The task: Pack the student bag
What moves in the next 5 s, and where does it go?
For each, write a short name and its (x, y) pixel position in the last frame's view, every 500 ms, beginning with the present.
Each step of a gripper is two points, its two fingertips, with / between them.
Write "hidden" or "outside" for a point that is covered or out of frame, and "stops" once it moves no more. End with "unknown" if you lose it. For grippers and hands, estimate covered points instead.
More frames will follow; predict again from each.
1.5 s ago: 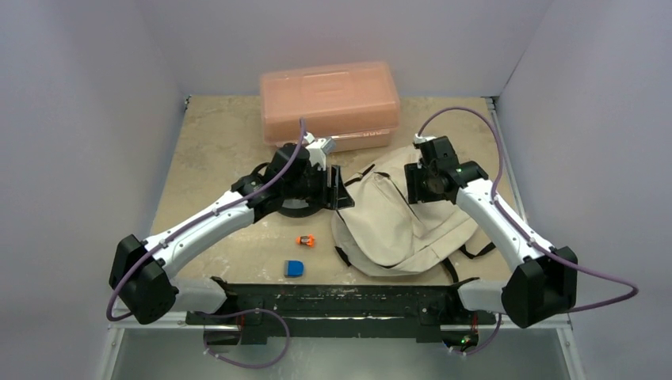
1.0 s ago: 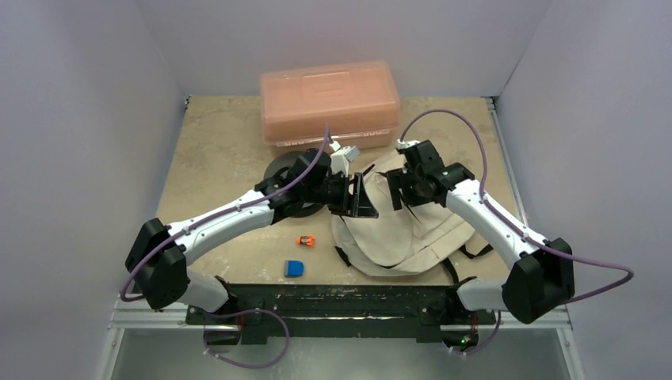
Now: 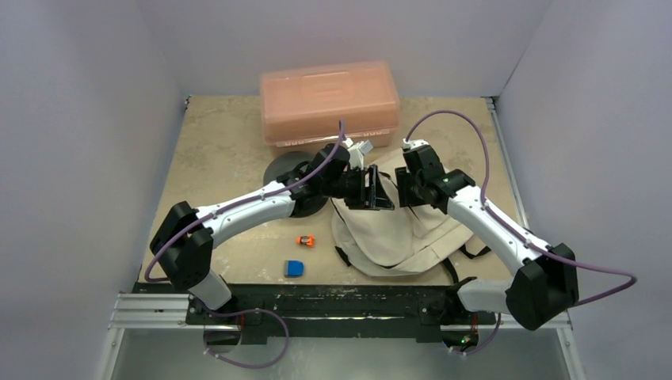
robot's left gripper: (382, 208)/(393, 207) (380, 209)/(392, 208) (354, 205)/(368, 205) (378, 207)/(390, 205) (301, 223)/(324, 221) (291, 242)/(314, 242) (298, 242)/(311, 242) (325, 214)/(334, 214) (299, 237)/(318, 224) (301, 249)/(309, 233) (308, 244)/(311, 237)
robot's right gripper: (404, 199)/(419, 197) (418, 193)/(418, 193) stops

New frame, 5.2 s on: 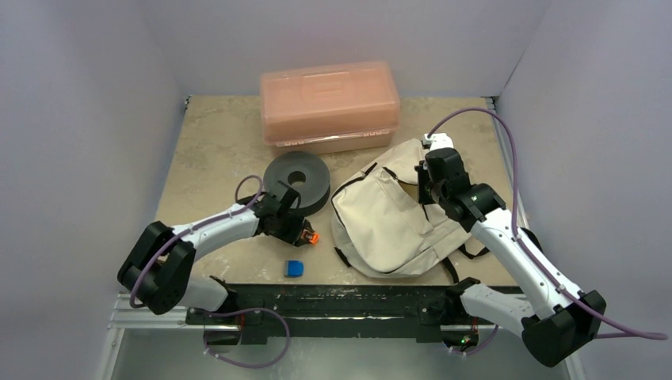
small orange cylinder: (311, 237) (362, 216) (404, 198) (416, 200) stops
small blue block: (294, 269) (294, 269) (294, 269) (294, 269) (294, 269) (294, 269) (294, 269) (294, 269) (294, 269) (295, 268) (321, 227)
robot's left gripper: (309, 241)/(312, 234) (369, 203)/(371, 198) (402, 198)/(404, 194) (420, 197)/(423, 193) (409, 215)/(425, 195) (369, 214)/(390, 209) (265, 254)/(289, 231) (278, 282)/(293, 254) (289, 279)/(299, 254) (290, 276)/(296, 262) (301, 233)/(308, 222)

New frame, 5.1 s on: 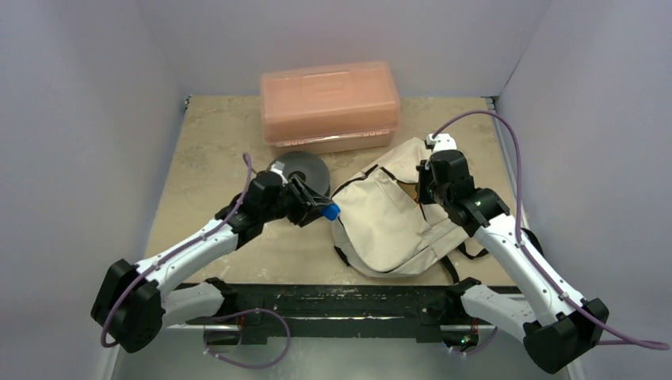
small blue block: (331, 211) (368, 203) (395, 203) (411, 205) (421, 199) hidden hidden hidden hidden hidden hidden
robot's left gripper: (325, 213)/(331, 204) (384, 207)/(389, 200) (387, 210)/(394, 199) (411, 208)/(416, 195) (422, 210)/(431, 186) (408, 217)/(418, 192) (372, 199)/(388, 191) (360, 206)/(375, 204) (355, 211)/(370, 212) (355, 214)/(369, 215) (367, 213)/(379, 205)
robot's right gripper: (418, 187)/(418, 187) (415, 188)/(415, 188) (413, 188)/(413, 188) (414, 191)/(414, 191) (421, 186)/(421, 186) (421, 191)/(421, 191) (396, 202)/(410, 203) (389, 177)/(406, 178) (386, 163)/(394, 162) (386, 168)/(389, 167) (399, 168)/(399, 168)

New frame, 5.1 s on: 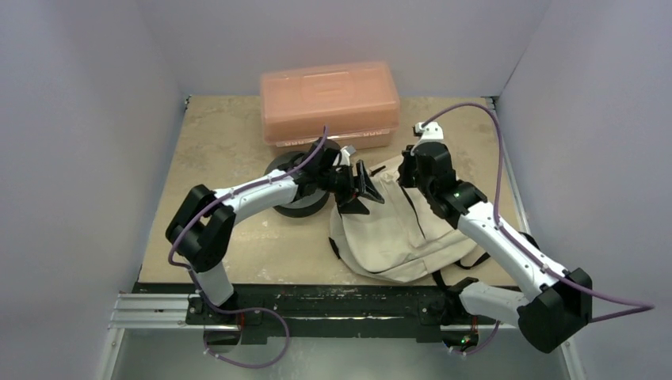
robot's left gripper: (371, 212)/(383, 202) (378, 198)/(390, 186) (375, 203)/(387, 191) (372, 201)/(385, 190) (373, 201)/(386, 191) (376, 198)/(389, 187) (378, 185)/(392, 173) (382, 193)/(396, 181) (389, 189)/(393, 186) stops
robot's right gripper: (401, 168)/(401, 168) (399, 174)/(399, 174) (419, 198)/(419, 198) (402, 191)/(413, 194) (396, 174)/(410, 177) (398, 180)/(400, 181) (402, 181)/(402, 181) (402, 183)/(402, 183) (406, 187)/(406, 187) (420, 203)/(420, 203) (436, 222)/(436, 222)

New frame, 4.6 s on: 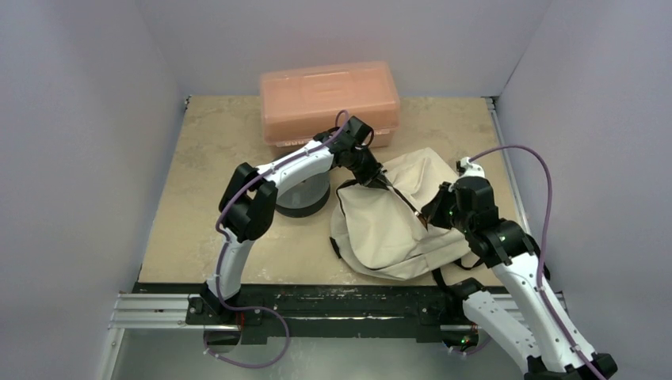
robot's left gripper: (389, 186)/(390, 186) (390, 188)/(390, 187) (389, 187)/(390, 186) (384, 186)/(387, 183) (384, 182)/(396, 172) (383, 165)/(396, 159) (357, 193)/(370, 193) (341, 234)/(357, 232) (322, 208)/(340, 211) (270, 199)/(292, 200) (221, 180)/(245, 180)
robot's right gripper: (424, 209)/(424, 209) (439, 225)/(439, 225) (448, 231)/(448, 231) (443, 220)/(446, 221) (413, 213)/(419, 215) (414, 220)/(426, 228) (398, 189)/(420, 196) (403, 193)/(428, 201) (365, 204)/(393, 198) (333, 229)/(361, 218) (363, 164)/(396, 158)

